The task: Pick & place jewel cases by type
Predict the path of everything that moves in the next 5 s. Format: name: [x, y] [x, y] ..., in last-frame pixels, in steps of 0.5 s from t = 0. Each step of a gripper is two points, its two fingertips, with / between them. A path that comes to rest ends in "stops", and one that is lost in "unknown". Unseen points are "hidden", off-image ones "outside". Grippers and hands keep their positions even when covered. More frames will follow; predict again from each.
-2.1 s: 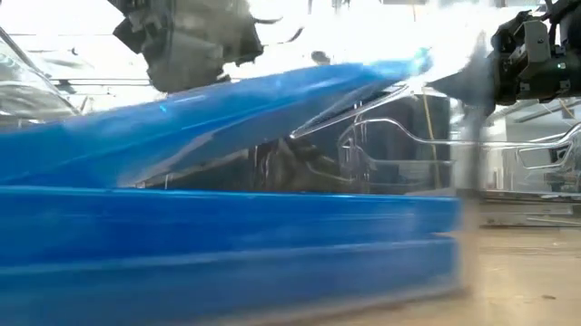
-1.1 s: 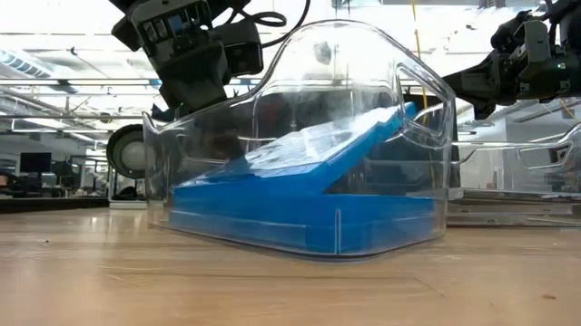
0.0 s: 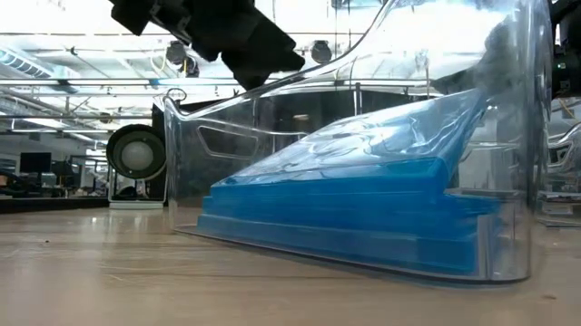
clear plastic bin: [359, 158] [359, 158] [359, 158] [358, 158] [356, 158] [355, 158] [353, 158] [352, 158] [352, 158] [351, 158] [342, 158]
blue Blu-ray case: [354, 157] [354, 157] [354, 157] [353, 157] [352, 156] [350, 156] [348, 158] [343, 159] [338, 154] [334, 153] [314, 146]
blue Blu-ray case: [354, 213] [354, 213] [354, 213] [353, 213] [352, 213] [350, 213] [348, 213] [346, 213] [343, 215] [342, 215] [334, 215]
blue Blu-ray case: [348, 244] [348, 244] [348, 244] [347, 244] [346, 244] [344, 244] [342, 244] [341, 246] [340, 249] [339, 250] [336, 254]
robot's left gripper: [303, 55]/[296, 41] [252, 44]/[251, 43] [144, 24]/[144, 23] [132, 54]/[131, 54] [133, 62]/[127, 57] stops
robot's right gripper: [437, 85]/[437, 85] [437, 70]/[437, 70] [435, 77]/[435, 77] [435, 99]/[435, 99] [434, 93]/[434, 94] outside [445, 46]/[441, 55] [436, 36]/[424, 99] [431, 30]/[425, 65] [440, 67]/[435, 97] [428, 70]/[422, 104]

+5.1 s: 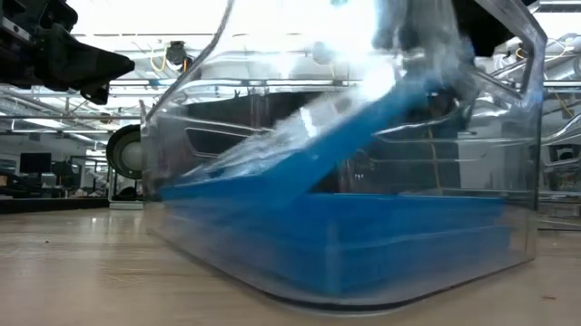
clear plastic bin: [341, 158] [341, 158] [308, 160] [272, 162] [252, 163] [340, 163] [323, 166] [309, 168] [314, 166] [348, 158] [374, 154]
blue Blu-ray case: [311, 145] [300, 124] [286, 101] [271, 78] [276, 64] [406, 103] [424, 87] [398, 130] [340, 150] [391, 152] [363, 150]
blue Blu-ray case: [333, 216] [333, 216] [301, 218] [266, 221] [243, 223] [299, 222] [297, 229] [290, 232] [296, 231] [336, 224] [367, 220]
blue Blu-ray case: [336, 254] [336, 254] [301, 260] [264, 266] [240, 271] [301, 267] [308, 289] [304, 297] [311, 293] [362, 268] [391, 261]
robot's right gripper: [422, 49]/[416, 86] [400, 7]/[394, 45] [388, 26]/[384, 61] [376, 34]/[373, 55] [373, 7]/[369, 13] outside [456, 86]/[442, 96] outside [367, 97]/[367, 97] [413, 114]/[413, 114] [420, 121]/[420, 121]

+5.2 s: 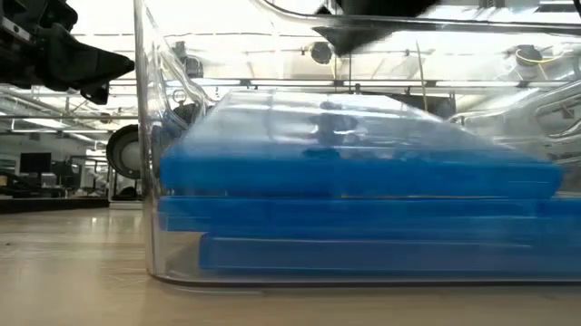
clear plastic bin: [386, 152] [386, 152] [374, 153] [366, 154] [365, 154] [365, 154] [365, 154] [365, 154] [365, 154] [361, 155] [341, 158]
blue Blu-ray case: [350, 149] [363, 151] [343, 140] [337, 120] [344, 84] [356, 88] [359, 91] [360, 90] [361, 89] [358, 82] [339, 50]
blue Blu-ray case: [381, 218] [381, 218] [373, 220] [366, 221] [366, 221] [366, 221] [366, 221] [366, 221] [366, 221] [360, 222] [333, 228]
blue Blu-ray case: [404, 257] [404, 257] [395, 261] [389, 263] [389, 263] [389, 263] [389, 263] [389, 263] [389, 263] [386, 266] [373, 283]
robot's right gripper: [347, 65]/[347, 65] [382, 81]/[382, 81] [390, 134]/[390, 134] [356, 95]/[356, 95] outside outside outside outside outside outside outside

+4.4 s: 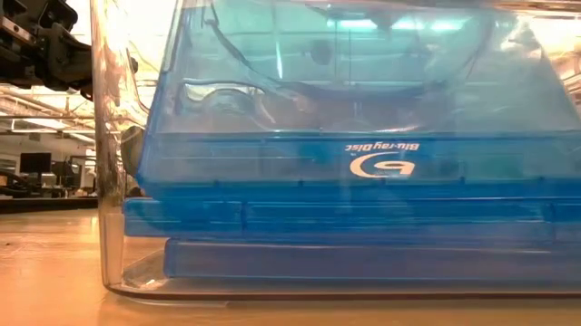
clear plastic bin: [365, 154] [345, 157] [325, 161] [311, 163] [307, 163] [302, 164] [297, 165] [292, 167] [290, 168] [271, 168] [240, 168]
blue Blu-ray case: [361, 89] [343, 56] [324, 24] [302, 8] [275, 17] [246, 31] [216, 52] [185, 73] [232, 101] [264, 119] [251, 128]
blue Blu-ray case: [366, 221] [339, 227] [311, 232] [293, 236] [289, 238] [285, 243] [281, 252] [278, 261] [277, 264] [263, 260] [241, 252]
blue Blu-ray case: [389, 263] [375, 279] [362, 296] [352, 307] [348, 309] [345, 311] hidden hidden hidden hidden [336, 317]
robot's right gripper: outside outside outside outside outside outside outside outside/[562, 30] outside/[567, 16] outside outside

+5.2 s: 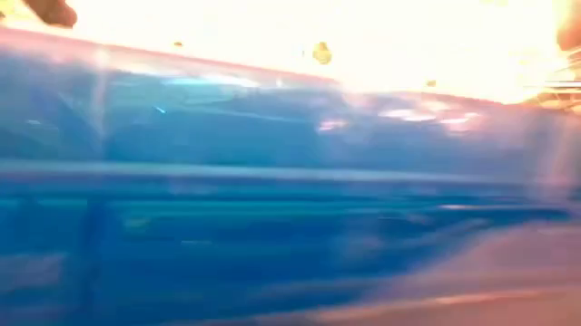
clear plastic bin: [227, 168] [141, 163] [118, 163] [118, 163] [103, 163] [67, 157] [59, 156] stops
blue Blu-ray case: [245, 131] [141, 158] [123, 168] [123, 168] [111, 169] [73, 178] [64, 180] stops
blue Blu-ray case: [231, 249] [141, 216] [120, 216] [120, 216] [108, 215] [71, 210] [62, 208] stops
blue Blu-ray case: [336, 317] [141, 270] [116, 262] [116, 262] [105, 259] [68, 243] [59, 239] stops
clear plastic bin: hidden [472, 178] [472, 178] [472, 178] [472, 178] [472, 178] [477, 178] [474, 177] [486, 177] [495, 177] [495, 177]
stack of clear jewel cases: hidden [474, 208] [474, 208] [474, 208] [474, 208] [474, 208] [478, 208] [470, 207] [478, 206] [486, 206] [486, 206]
robot's right gripper: outside [394, 98]/[394, 99] [292, 71]/[292, 71] outside [356, 189]/[356, 189] [223, 93]/[223, 93] [315, 128]/[315, 128] [358, 139]/[358, 139] [368, 146]/[368, 146] [417, 65]/[417, 65] [473, 25]/[473, 25]

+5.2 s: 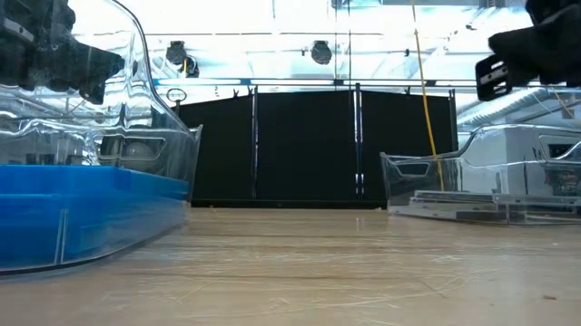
robot's right gripper: [490, 24]/[490, 24] [510, 39]/[510, 39] stops

